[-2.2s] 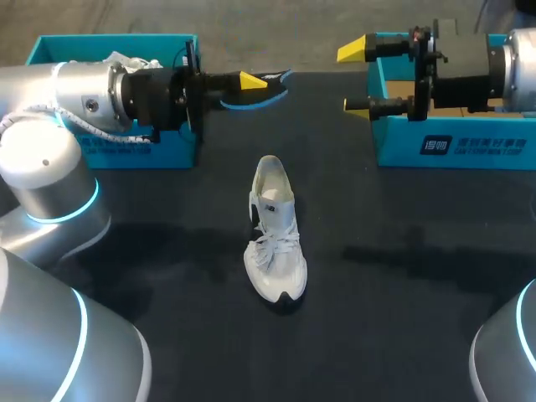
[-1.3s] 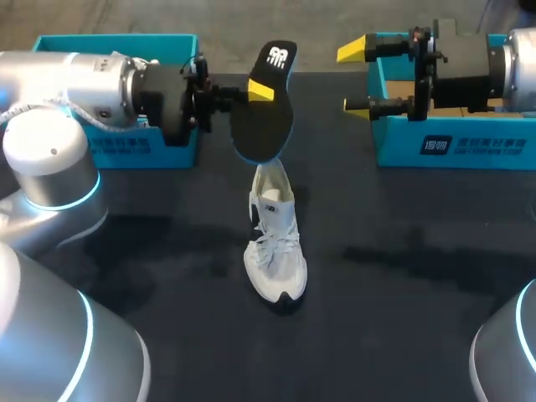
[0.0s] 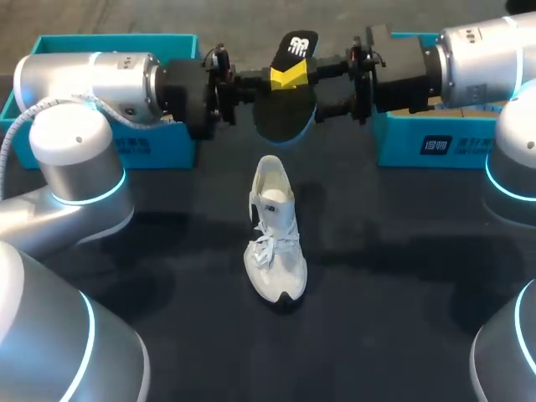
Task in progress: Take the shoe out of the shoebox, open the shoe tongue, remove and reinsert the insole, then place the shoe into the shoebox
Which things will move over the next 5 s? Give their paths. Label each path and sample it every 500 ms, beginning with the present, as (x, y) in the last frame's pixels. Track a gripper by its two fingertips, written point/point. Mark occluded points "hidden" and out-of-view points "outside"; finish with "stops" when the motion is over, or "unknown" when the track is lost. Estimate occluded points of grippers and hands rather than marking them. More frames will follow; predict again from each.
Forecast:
black insole with white logo: (287, 90) (289, 90) (288, 95) (286, 97) (293, 90) (305, 69) (301, 59) (300, 59) (292, 51) (277, 62) (273, 80)
robot's left gripper: (296, 85)/(296, 87) (298, 82)/(298, 85) (297, 83)/(297, 86) (295, 85)/(295, 88) (282, 74)/(285, 101) (241, 85)/(237, 126) (225, 78)/(220, 120) (229, 87)/(221, 129) (226, 83)/(210, 123) (217, 92)/(199, 126) (224, 115)/(205, 146)
robot's right gripper: (281, 82)/(288, 108) (281, 99)/(284, 109) (283, 101)/(286, 113) (284, 107)/(284, 109) (290, 101)/(290, 103) (304, 76)/(304, 78) (299, 68)/(299, 70) (298, 70)/(299, 71) (293, 64)/(293, 64) (277, 82)/(278, 82) (269, 107)/(269, 108)

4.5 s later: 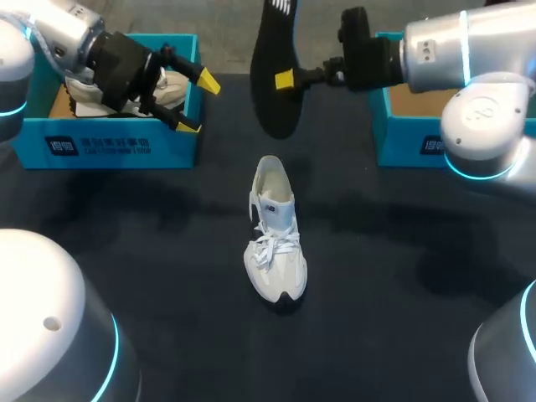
black insole with white logo: (277, 62) (273, 80) (270, 94) (270, 94) (270, 94) (274, 101) (275, 109) (275, 117) (275, 121) stops
robot's left gripper: (217, 92)/(199, 126) (224, 115)/(205, 146) (226, 117)/(208, 148) (226, 117)/(208, 148) (226, 117)/(208, 148) (226, 119)/(208, 151) (234, 134)/(217, 166) (235, 140)/(218, 173) (238, 139)/(223, 173) stops
robot's right gripper: (277, 82)/(278, 82) (269, 107)/(269, 108) (269, 117)/(270, 117) (269, 117)/(270, 117) (269, 117)/(270, 117) (273, 125)/(274, 125) (282, 139)/(283, 139) (276, 147)/(277, 147) stops

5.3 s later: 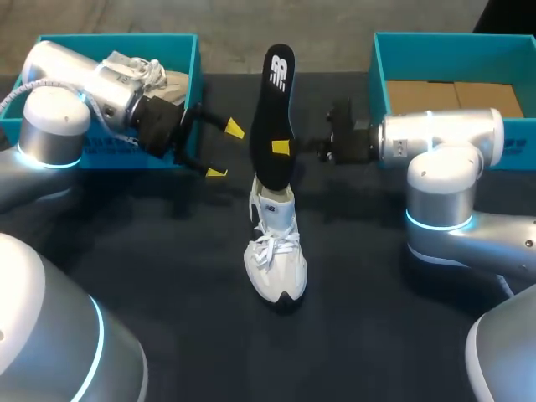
black insole with white logo: (273, 121) (273, 128) (272, 135) (272, 144) (272, 155) (272, 156) (271, 155) (271, 166) (272, 170) (271, 170) (270, 178)
robot's right gripper: (273, 146)/(273, 146) (271, 150)/(272, 150) (273, 156)/(273, 156) (272, 169)/(272, 169) (272, 181)/(272, 181) (266, 182)/(269, 178) (262, 173)/(264, 169) (262, 187)/(262, 186) (259, 187)/(262, 180) (262, 173)/(264, 169) (262, 189)/(262, 188)

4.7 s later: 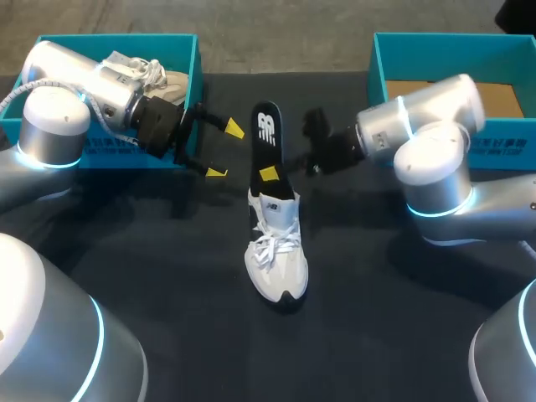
black insole with white logo: (270, 172) (270, 183) (271, 189) (271, 193) (270, 202) (270, 211) (271, 211) (271, 219) (272, 222) (271, 223) (271, 230)
robot's right gripper: (262, 176)/(262, 176) (262, 196)/(263, 195) (258, 180)/(262, 174) (269, 171)/(273, 166) (267, 184)/(267, 183) (268, 194)/(268, 193) (265, 182)/(267, 180) (268, 194)/(268, 193) (264, 193)/(268, 189) (264, 182)/(266, 180) (265, 197)/(266, 196)

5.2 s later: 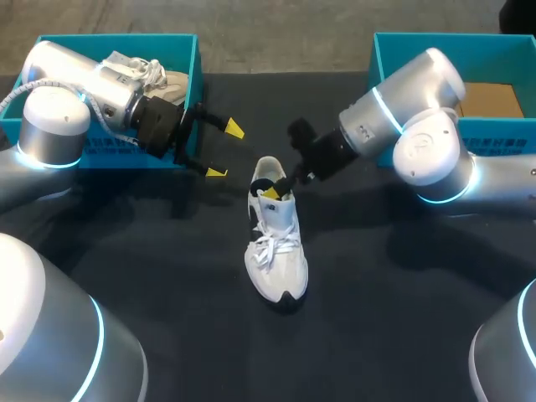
robot's left gripper: (241, 137)/(226, 170) (241, 137)/(226, 170) (241, 137)/(226, 170) (241, 137)/(226, 170) (238, 129)/(219, 162) (219, 108)/(196, 141) (191, 79)/(164, 112) (154, 54)/(127, 89) (150, 55)/(122, 89) (153, 58)/(124, 92) (145, 50)/(113, 84)
robot's right gripper: (265, 199)/(266, 198) (256, 194)/(266, 183) (255, 186)/(267, 170) (257, 157)/(274, 145) (265, 156)/(274, 152) (278, 161)/(278, 161) (278, 160)/(278, 160) (275, 174)/(275, 174) (273, 176)/(273, 176) (275, 176)/(275, 176) (268, 198)/(268, 198)

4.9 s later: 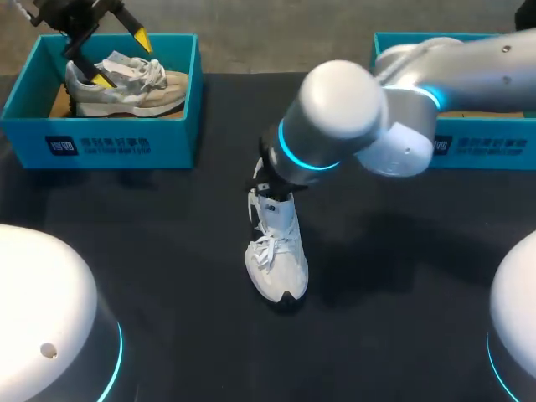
robot's right gripper: (269, 196)/(269, 196) (268, 198)/(268, 198) (268, 194)/(268, 194) (275, 197)/(275, 197) (275, 198)/(275, 198) (270, 187)/(270, 187) (268, 185)/(268, 185) (271, 186)/(271, 186) (272, 190)/(272, 190) (272, 186)/(272, 186) (281, 192)/(281, 192)

